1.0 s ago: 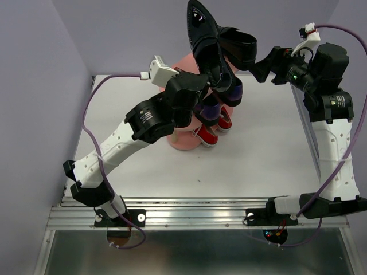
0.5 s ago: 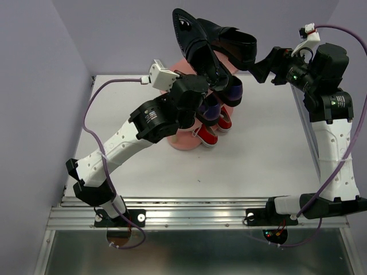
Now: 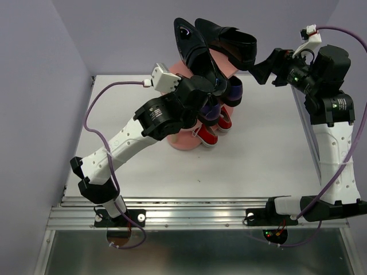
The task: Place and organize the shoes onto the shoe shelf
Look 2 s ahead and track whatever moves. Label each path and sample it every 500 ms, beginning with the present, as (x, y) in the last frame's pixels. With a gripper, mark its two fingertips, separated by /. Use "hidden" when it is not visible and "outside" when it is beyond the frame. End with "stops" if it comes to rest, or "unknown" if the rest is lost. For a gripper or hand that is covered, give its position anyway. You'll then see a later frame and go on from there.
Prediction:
black loafer: (201, 57) (200, 61) (205, 63) stops
robot's left gripper: (202, 82)/(202, 82) (200, 79)/(202, 74) (203, 79)/(209, 67) (194, 80)/(204, 72) (136, 111)/(151, 103)
robot's right gripper: (249, 68)/(268, 66) (249, 68)/(267, 67) (249, 68)/(267, 66) (254, 69)/(274, 70) (273, 105)/(294, 115)

